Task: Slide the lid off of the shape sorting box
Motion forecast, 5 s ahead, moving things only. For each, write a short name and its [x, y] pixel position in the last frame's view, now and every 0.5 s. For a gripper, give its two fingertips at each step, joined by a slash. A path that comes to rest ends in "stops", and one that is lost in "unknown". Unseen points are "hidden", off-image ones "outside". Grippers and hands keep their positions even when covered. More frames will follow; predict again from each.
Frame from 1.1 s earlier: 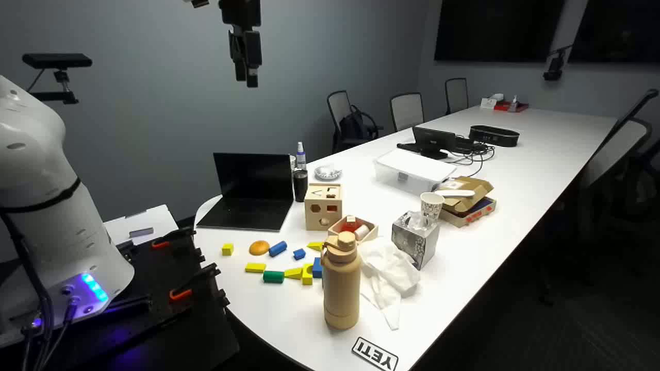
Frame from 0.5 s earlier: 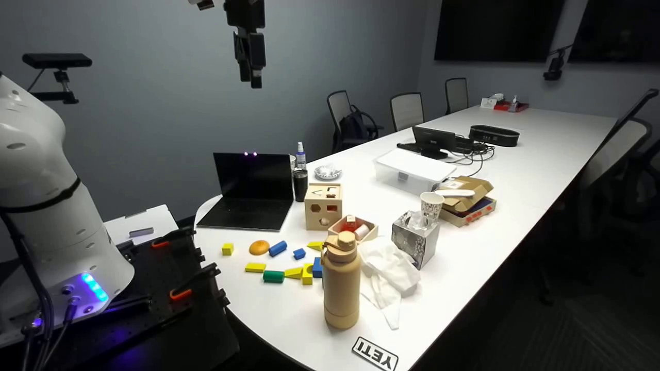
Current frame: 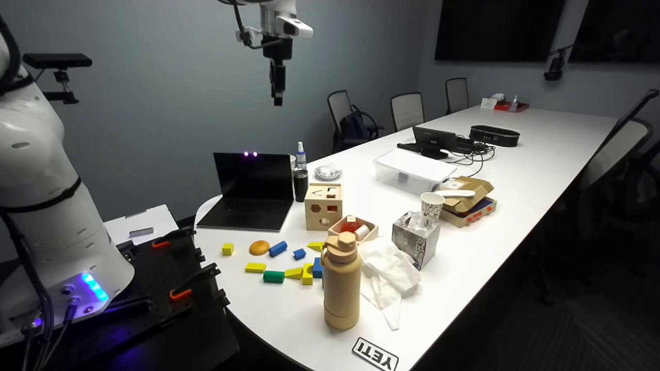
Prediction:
wooden lid with shape cutouts: [324, 192] [324, 192] [324, 192] [324, 192] [324, 192] [324, 192] [324, 192] [324, 192] [320, 192] [312, 192] [306, 192]
gripper: [280, 106]/[276, 98] [315, 148]/[314, 138] [324, 171]/[323, 160] [321, 186]/[323, 175] [322, 193]/[326, 184] [327, 196]/[332, 186] [328, 196]/[333, 187] [325, 198]/[330, 190] [325, 198]/[329, 190] [315, 197]/[320, 190] [309, 196]/[313, 189]

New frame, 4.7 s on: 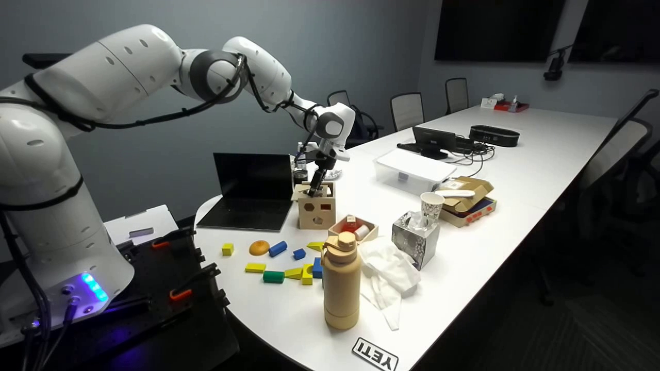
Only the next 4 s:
wooden lid with shape cutouts: [308, 192] [304, 192] [301, 192] [301, 192] [299, 192] [294, 192] stops
gripper: [312, 196]/[316, 190] [306, 195]/[310, 188] [298, 191]/[302, 184] [302, 192]/[305, 184] [305, 195]/[308, 188] [304, 194]/[307, 187] [294, 193]/[296, 186] [302, 191]/[304, 183] [317, 174]/[320, 165]

